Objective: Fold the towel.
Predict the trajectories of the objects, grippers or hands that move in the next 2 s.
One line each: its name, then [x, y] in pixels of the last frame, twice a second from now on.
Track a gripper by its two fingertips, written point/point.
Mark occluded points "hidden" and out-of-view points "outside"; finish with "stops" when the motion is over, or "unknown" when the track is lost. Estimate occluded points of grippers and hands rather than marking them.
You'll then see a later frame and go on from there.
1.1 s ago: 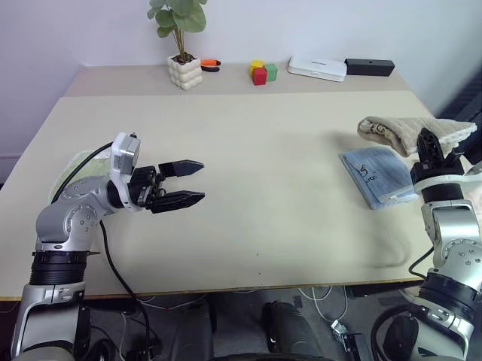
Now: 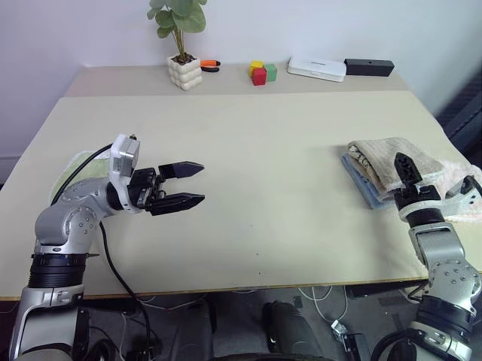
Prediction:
left gripper: [204, 167]/[205, 196] [206, 167]/[206, 196] [207, 166]/[208, 196] [204, 166]/[206, 195] [187, 163]/[191, 193]
right gripper: [398, 153]/[396, 169] [416, 157]/[412, 176] [432, 161]/[428, 178] [411, 151]/[413, 157] [299, 160]/[322, 133]

